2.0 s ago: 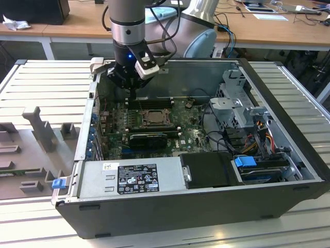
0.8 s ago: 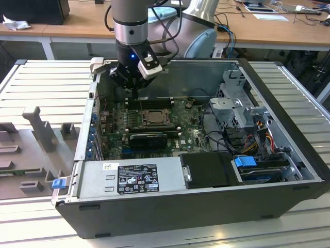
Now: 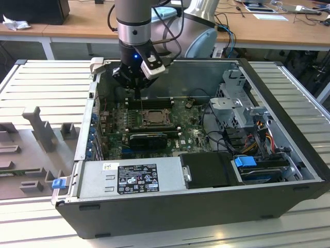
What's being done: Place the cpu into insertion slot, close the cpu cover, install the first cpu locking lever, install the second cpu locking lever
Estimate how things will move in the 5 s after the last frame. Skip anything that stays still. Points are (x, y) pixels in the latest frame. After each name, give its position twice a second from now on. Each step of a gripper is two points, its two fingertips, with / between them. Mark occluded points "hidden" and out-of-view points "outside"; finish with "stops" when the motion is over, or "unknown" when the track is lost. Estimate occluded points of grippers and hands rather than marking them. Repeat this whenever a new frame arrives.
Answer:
first metal cpu locking lever: (142, 104) (144, 105) (147, 105) (150, 105) (152, 105) stops
gripper: (138, 99)/(138, 99) (142, 99)/(141, 99) (148, 98)/(147, 98) (149, 100)/(148, 100) (149, 101)/(149, 101) (150, 101)/(150, 101) (153, 101)/(153, 101) (155, 101)/(155, 101) (156, 101)/(156, 101) (158, 101)/(158, 101) (155, 102)/(155, 102)

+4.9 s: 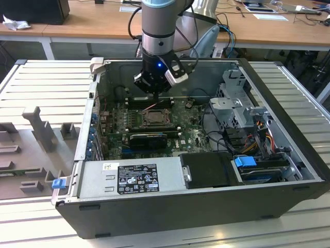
gripper: (155, 102)/(155, 102) (156, 103)/(156, 103) (158, 104)/(158, 104) (159, 105)/(158, 105) (159, 106)/(159, 106) (159, 107)/(159, 107) (160, 108)/(159, 108) (160, 109)/(159, 109) (159, 109)/(159, 109) (160, 107)/(159, 107) (160, 105)/(160, 105)

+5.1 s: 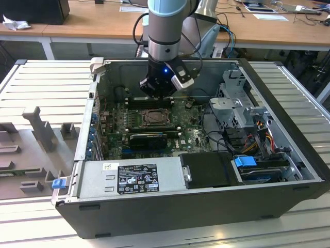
gripper: (160, 105)/(160, 105) (160, 106)/(160, 106) (160, 107)/(160, 107) (160, 108)/(160, 108) (160, 106)/(160, 106) (160, 107)/(160, 107) (161, 108)/(160, 108) (161, 109)/(161, 109) (161, 107)/(161, 107) (161, 109)/(161, 109) (162, 112)/(161, 112)

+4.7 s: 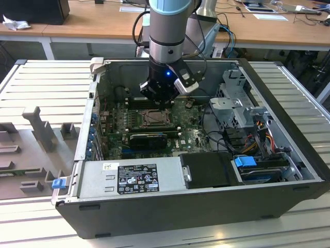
gripper: (161, 110)/(161, 110) (162, 112)/(161, 112) (162, 111)/(162, 111) (162, 114)/(162, 114) (163, 113)/(163, 113) (163, 116)/(163, 116) (163, 120)/(163, 120) (162, 119)/(162, 119) (153, 120)/(153, 121) (148, 123)/(148, 123) (147, 126)/(146, 126)

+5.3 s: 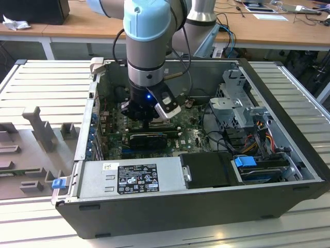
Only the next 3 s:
gripper: (146, 127)/(146, 127) (144, 126)/(144, 126) (143, 127)/(142, 127) (142, 125)/(141, 125) (141, 126)/(141, 126) (141, 122)/(141, 122) (141, 119)/(141, 119)

